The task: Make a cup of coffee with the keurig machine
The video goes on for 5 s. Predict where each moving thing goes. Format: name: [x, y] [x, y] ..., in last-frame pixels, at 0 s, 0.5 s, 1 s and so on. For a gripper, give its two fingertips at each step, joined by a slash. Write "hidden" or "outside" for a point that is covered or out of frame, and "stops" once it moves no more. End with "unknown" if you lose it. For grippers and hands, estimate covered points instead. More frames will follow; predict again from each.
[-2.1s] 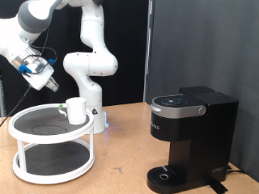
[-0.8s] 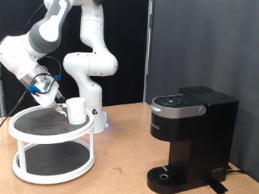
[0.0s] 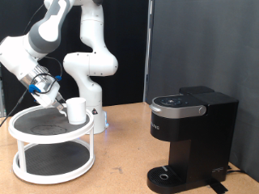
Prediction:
white mug with green-taped handle: [75, 111] [75, 111] [74, 105] [75, 93] [87, 96] [106, 102] [120, 108] [120, 121] [124, 139] [135, 148] [147, 152]
gripper: [64, 104]/[62, 108] [63, 107]/[63, 108] [63, 103]/[63, 103] [60, 91]/[60, 91] [74, 95]/[74, 95] [94, 102]/[94, 102] [107, 102]/[107, 103] [106, 115]/[106, 115] [111, 133]/[111, 133] [122, 142]/[122, 142] [135, 146]/[135, 146]

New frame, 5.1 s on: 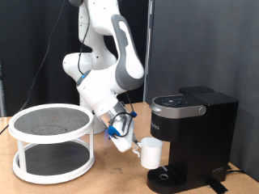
white mug with green-taped handle: [150, 153] [159, 157] [160, 161] [160, 165] stops
gripper: [137, 146]/[137, 146] [146, 149]/[146, 150] [149, 155]/[149, 155] [150, 156]/[150, 157] [148, 150]/[148, 158] [137, 139]/[137, 149] [138, 130]/[139, 140] [139, 113]/[141, 121] [140, 103]/[143, 110] [142, 83]/[148, 88] [140, 65]/[144, 68]

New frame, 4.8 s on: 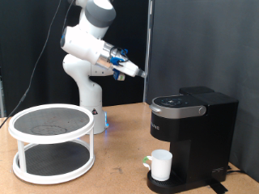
gripper: [141, 72]/[146, 76] [138, 60]/[142, 63] [143, 51]/[149, 47] [138, 54]/[152, 50] [137, 57]/[152, 57] [146, 60]/[162, 62] [157, 64]/[175, 65] [164, 69]/[183, 70] [167, 80]/[178, 81] [170, 92]/[171, 92] [169, 99]/[169, 99]

